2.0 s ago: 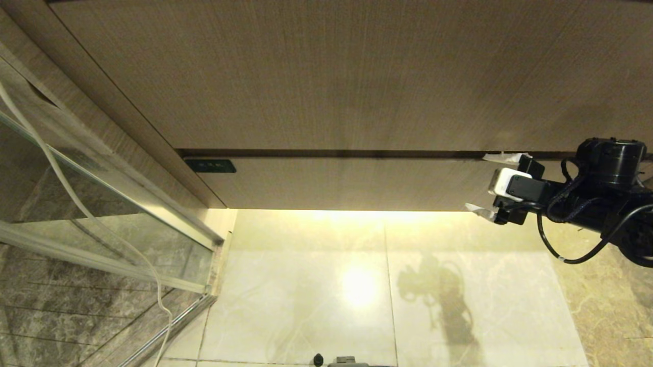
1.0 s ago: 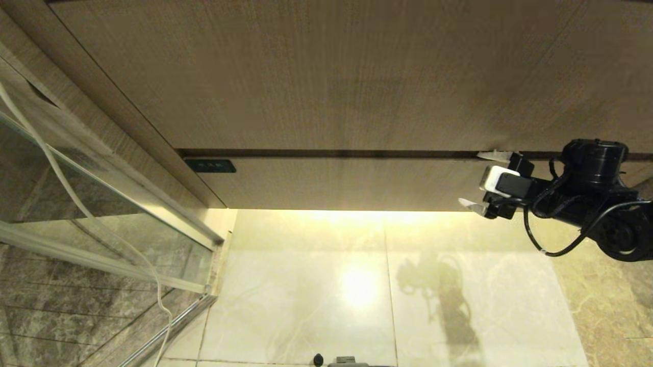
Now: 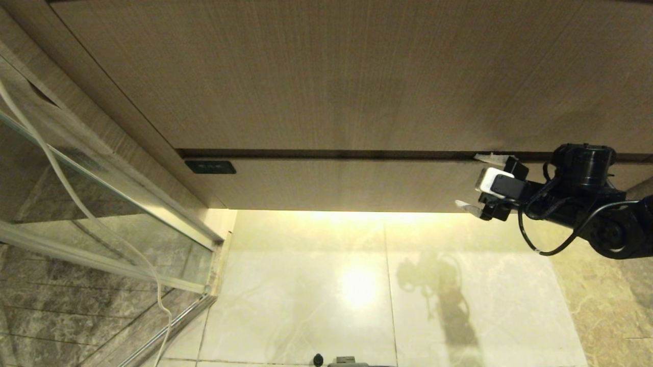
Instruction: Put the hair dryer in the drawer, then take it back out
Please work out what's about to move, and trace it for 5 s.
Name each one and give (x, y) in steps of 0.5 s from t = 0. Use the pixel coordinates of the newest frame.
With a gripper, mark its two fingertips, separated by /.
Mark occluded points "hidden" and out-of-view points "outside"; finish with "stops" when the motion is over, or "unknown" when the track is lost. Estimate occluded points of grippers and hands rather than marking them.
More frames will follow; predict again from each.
wooden vanity drawer: (416, 186) (417, 189) (418, 195) (418, 200) (418, 201) (416, 214) (412, 234) (410, 260) (410, 268) stops
white hair dryer: hidden hidden hidden (527, 166) (527, 166) (529, 180) (539, 202) (547, 227) (550, 236) stops
robot's right gripper: (460, 215)/(477, 172) (470, 224)/(486, 181) (476, 231)/(494, 187) (480, 229)/(499, 186) (490, 242)/(513, 198) (511, 264)/(539, 222) (566, 282)/(610, 248) (624, 287)/outside outside (648, 277)/outside (611, 219)/outside

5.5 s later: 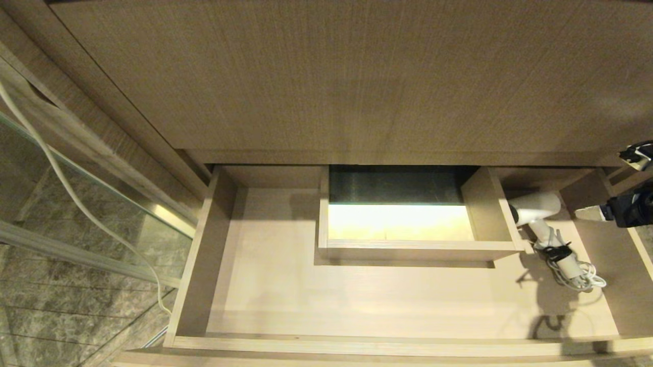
white hair dryer: (550, 236) (550, 236) (550, 236) (550, 236) (550, 236) (551, 235) (556, 234) (561, 234) (573, 235) (594, 234) (620, 224)
robot's right gripper: (578, 216)/(630, 207) (563, 227)/(606, 217) (556, 244)/(593, 230) (544, 251)/(576, 235) (537, 250)/(568, 235) (532, 252)/(561, 238) (534, 250)/(553, 240) (541, 245)/(555, 238) (557, 250)/(572, 243) (580, 250)/(597, 242) (614, 245)/(635, 235)

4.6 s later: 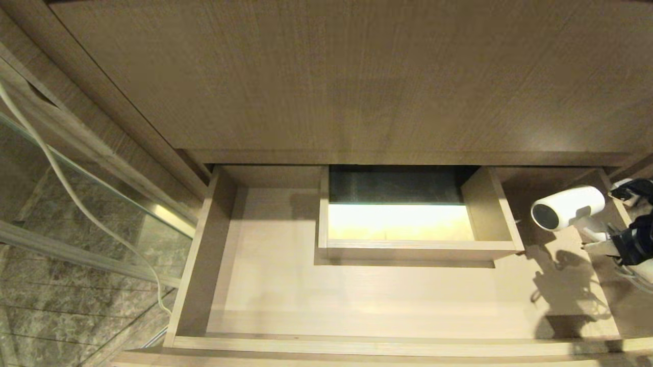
white hair dryer: (599, 233) (626, 221) (647, 212) (651, 197) (651, 188) (650, 183) (649, 186) (648, 196) (647, 207) stops
robot's right gripper: (587, 250)/(605, 242) (620, 244)/(641, 234) (651, 244)/outside outside outside outside outside outside outside outside outside

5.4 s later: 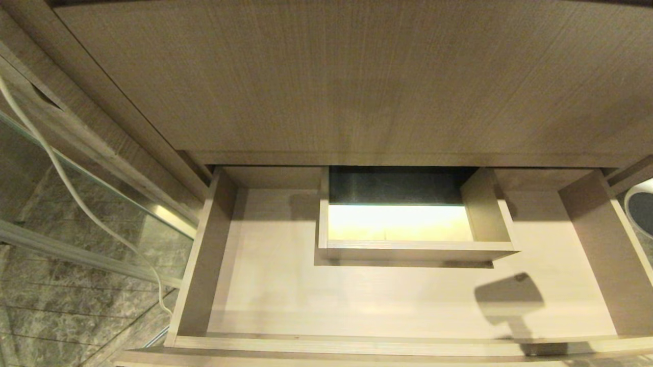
wooden vanity drawer: (410, 268) (406, 274) (402, 280) (399, 284) (396, 286) (396, 286) (396, 286) (396, 286) (397, 303) (399, 329) (400, 346)
white hair dryer: (648, 211) (649, 207) (648, 205) (648, 203) (649, 201) (649, 197) (649, 196) (650, 194) (650, 194) (652, 184) hidden

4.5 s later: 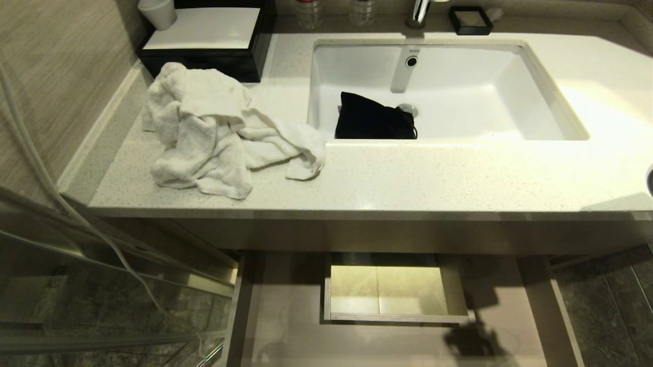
wooden vanity drawer: (399, 330) (400, 346) stops
white hair dryer: (652, 183) hidden hidden (650, 148) (649, 149) (647, 144) stops

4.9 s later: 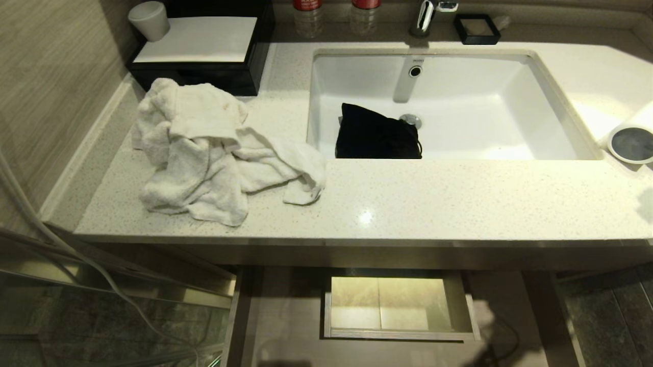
wooden vanity drawer: (400, 346) (400, 346) (400, 346) (400, 346) (402, 346) (404, 347) (404, 334) (403, 314) (402, 295) (400, 275) (402, 270)
white hair dryer: (645, 142) (645, 142) (645, 142) (645, 142) (647, 133) (651, 120) (650, 101) (647, 78) (637, 59) (625, 40) (632, 11)

